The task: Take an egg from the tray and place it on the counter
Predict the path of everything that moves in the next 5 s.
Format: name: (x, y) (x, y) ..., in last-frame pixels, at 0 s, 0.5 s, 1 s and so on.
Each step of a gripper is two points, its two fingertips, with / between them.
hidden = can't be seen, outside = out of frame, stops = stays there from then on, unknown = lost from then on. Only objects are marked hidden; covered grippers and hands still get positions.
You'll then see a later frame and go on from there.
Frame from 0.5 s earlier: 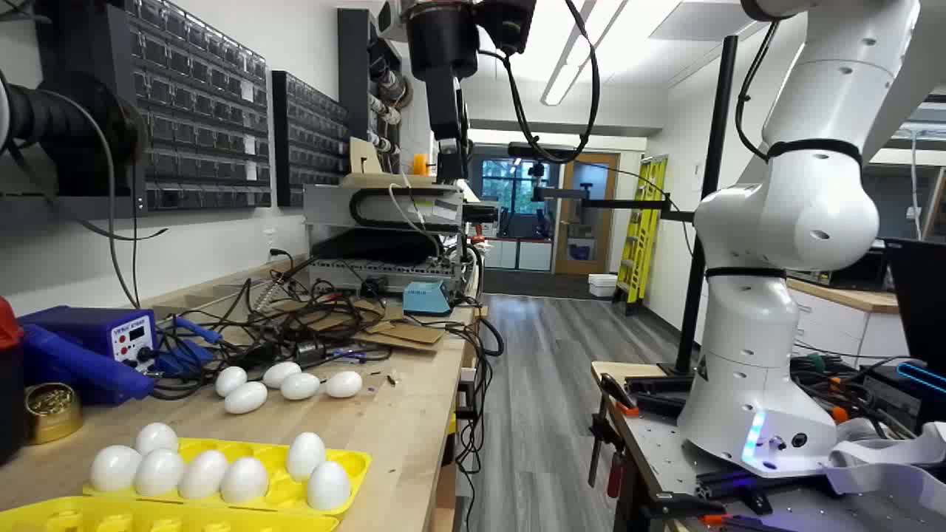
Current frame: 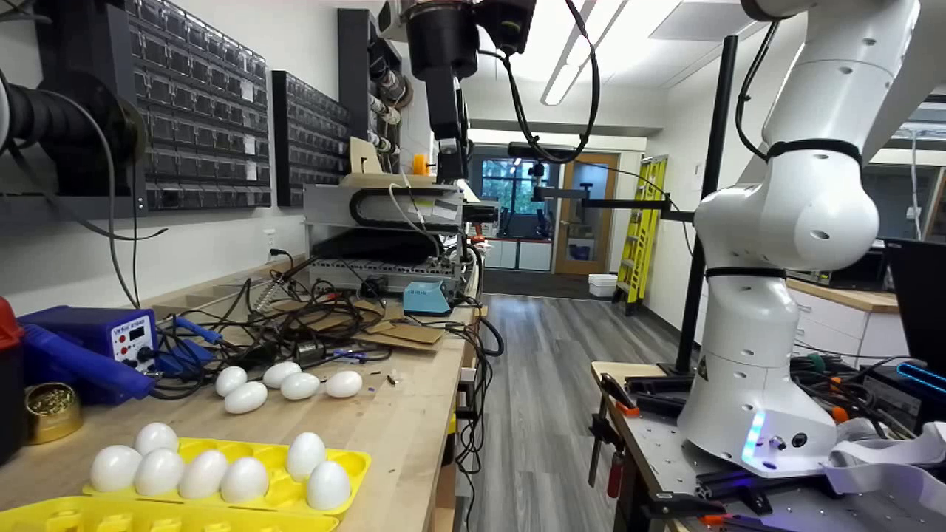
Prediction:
black robot gripper: (451, 180)/(463, 179) (437, 206)/(450, 200) (422, 232)/(438, 222) (408, 277)/(427, 259) (398, 314)/(421, 290) (394, 342)/(417, 313) (389, 379)/(414, 341) (384, 415)/(412, 369) (364, 446)/(397, 394) (337, 474)/(376, 418) (316, 496)/(359, 438)

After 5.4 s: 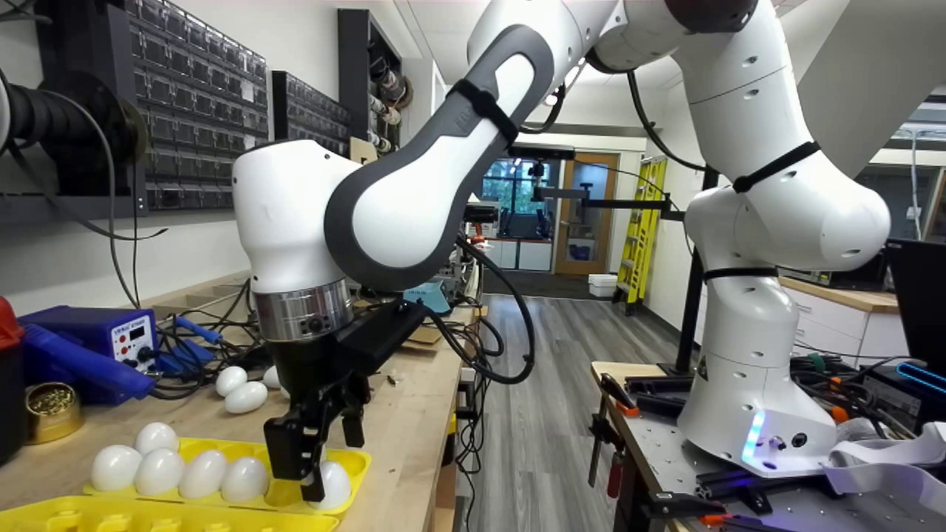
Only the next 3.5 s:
white egg: (328, 486) (325, 485) (323, 483) (327, 457) (333, 426) (338, 395) (333, 407) (328, 421)
black robot gripper: (313, 498)/(355, 445) (311, 495)/(346, 452) (309, 491)/(337, 460) (315, 463)/(340, 437) (321, 430)/(346, 409) (328, 398)/(351, 382) (326, 405)/(356, 383) (324, 415)/(360, 386)

